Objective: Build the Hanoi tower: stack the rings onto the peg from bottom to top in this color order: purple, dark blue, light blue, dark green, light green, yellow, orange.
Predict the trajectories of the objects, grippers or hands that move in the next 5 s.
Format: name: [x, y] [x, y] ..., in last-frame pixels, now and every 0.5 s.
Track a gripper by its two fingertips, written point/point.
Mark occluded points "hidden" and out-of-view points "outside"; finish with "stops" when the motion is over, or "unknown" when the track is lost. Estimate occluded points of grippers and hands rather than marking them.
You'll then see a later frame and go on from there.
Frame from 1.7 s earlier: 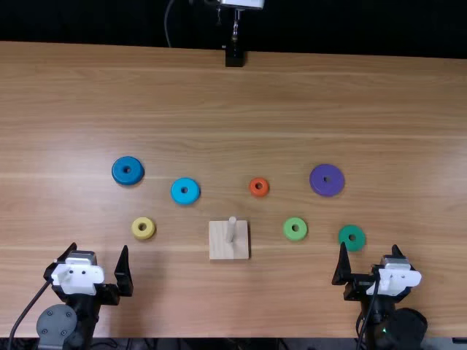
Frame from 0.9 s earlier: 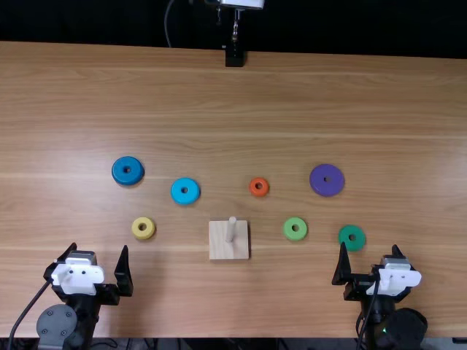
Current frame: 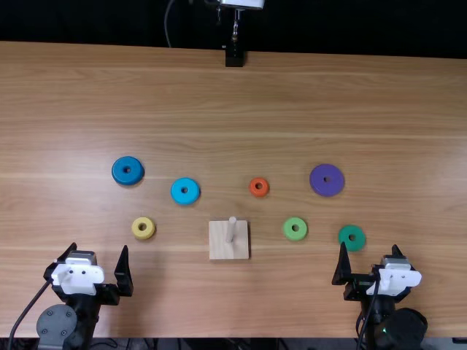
robot's right gripper: [343, 243]/[392, 245] [356, 240]/[409, 243] [358, 220]/[415, 220] [343, 190]/[397, 186] [317, 166]/[364, 160] [306, 170]/[349, 164] [300, 169]/[341, 167] [306, 166]/[347, 166] [305, 174]/[344, 174] [308, 174]/[343, 175] [309, 177]/[342, 177]

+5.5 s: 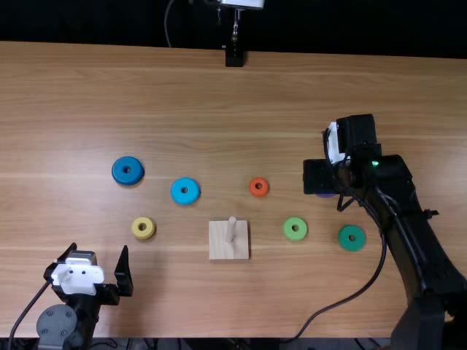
purple ring: [327, 180] [283, 188] [256, 201] [240, 206] [238, 208] [232, 212] [230, 214] [233, 219] [232, 235] [230, 240] [230, 240]
robot's right gripper: [303, 175]/[339, 173] [261, 191]/[298, 177] [234, 206]/[271, 185] [218, 217]/[254, 193] [217, 219]/[252, 194] [211, 223]/[246, 198] [208, 222]/[244, 200] [212, 229]/[246, 207] [210, 229]/[247, 206] [199, 220]/[239, 195] [202, 163]/[248, 143]

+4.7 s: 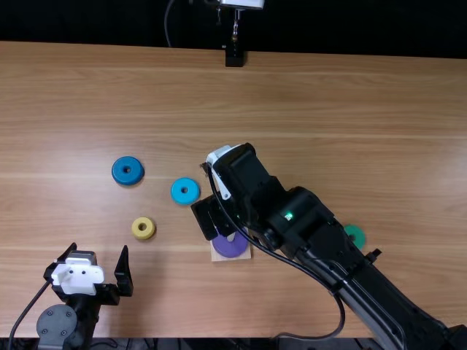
robot's left gripper: [79, 245]/[127, 248] [79, 245]/[127, 248] [79, 245]/[127, 248] [79, 245]/[127, 248] [79, 245]/[127, 248] [79, 245]/[127, 248] [79, 245]/[127, 248] [79, 245]/[127, 248] [79, 245]/[127, 248] [86, 243]/[133, 249] [70, 219]/[124, 224]
robot's right gripper: [194, 212]/[236, 187] [239, 138]/[288, 124] [329, 138]/[382, 138] [341, 189]/[396, 180] [339, 230]/[390, 224] [339, 238]/[389, 236] [339, 241]/[389, 240] stops

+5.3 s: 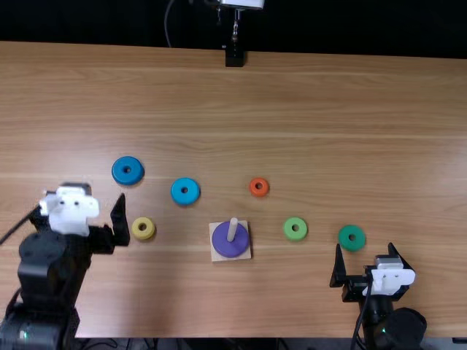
dark blue ring: [128, 171] [128, 171] hidden hidden hidden hidden hidden hidden hidden hidden [190, 189]
robot's left gripper: [68, 193]/[123, 195] [73, 156]/[124, 158] [95, 162]/[139, 168] [102, 165]/[144, 171] [105, 168]/[146, 174] [106, 169]/[147, 174] [107, 168]/[146, 174] [114, 168]/[144, 173] [113, 159]/[145, 166] [145, 171]/[178, 181] [174, 184]/[206, 201]

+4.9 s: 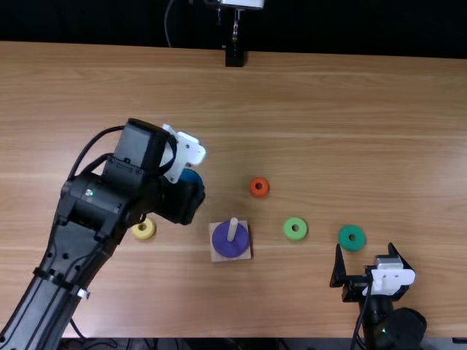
dark blue ring: [185, 186] [215, 207] [228, 217] [231, 219] [233, 219] [236, 219] [234, 225] [232, 232] [230, 237] stops
robot's left gripper: [170, 181]/[203, 197] [199, 199]/[229, 221] [213, 210]/[242, 233] [217, 211]/[245, 234] [219, 212]/[247, 234] [220, 211]/[249, 234] [215, 210]/[250, 237] [197, 161]/[241, 186] [129, 132]/[182, 148] [159, 160]/[203, 177] [162, 174]/[202, 191]

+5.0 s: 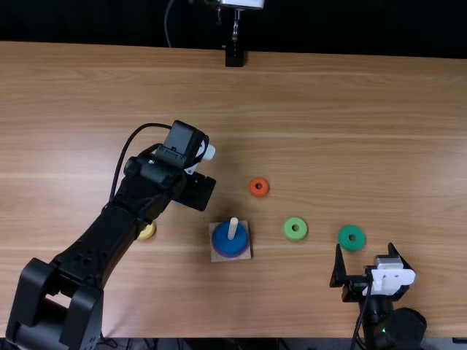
robot's left gripper: [162, 174]/[202, 191] [161, 179]/[201, 194] [162, 186]/[200, 201] [165, 186]/[203, 201] [167, 184]/[204, 198] [176, 170]/[201, 179] [164, 181]/[197, 192] [158, 188]/[195, 200] [163, 189]/[190, 198] [163, 186]/[190, 195] [175, 191]/[205, 205]

